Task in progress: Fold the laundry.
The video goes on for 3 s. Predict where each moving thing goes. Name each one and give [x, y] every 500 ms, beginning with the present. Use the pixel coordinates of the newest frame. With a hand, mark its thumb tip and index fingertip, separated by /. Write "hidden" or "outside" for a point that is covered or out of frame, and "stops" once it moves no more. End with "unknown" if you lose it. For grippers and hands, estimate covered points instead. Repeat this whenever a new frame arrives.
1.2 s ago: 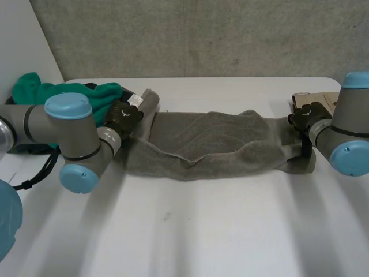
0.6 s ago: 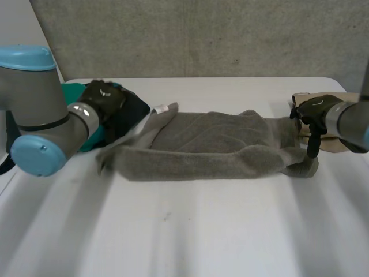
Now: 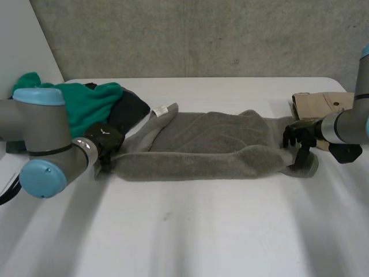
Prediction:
gray-brown towel: [209, 146] [216, 163] [220, 145] [212, 48] [211, 147] [222, 151] [224, 149]
left robot hand: [106, 171]/[116, 155] [92, 171]/[102, 158] [77, 140]/[88, 129] [72, 40]/[85, 33] [102, 158]/[113, 146] [104, 151]/[114, 138] [105, 133]/[114, 122]
right robot hand: [298, 167]/[286, 147] [321, 180]/[306, 163] [342, 160]/[327, 145] [341, 68]/[334, 45] [310, 185]/[296, 159] [311, 197]/[295, 177] [313, 218]/[295, 182]

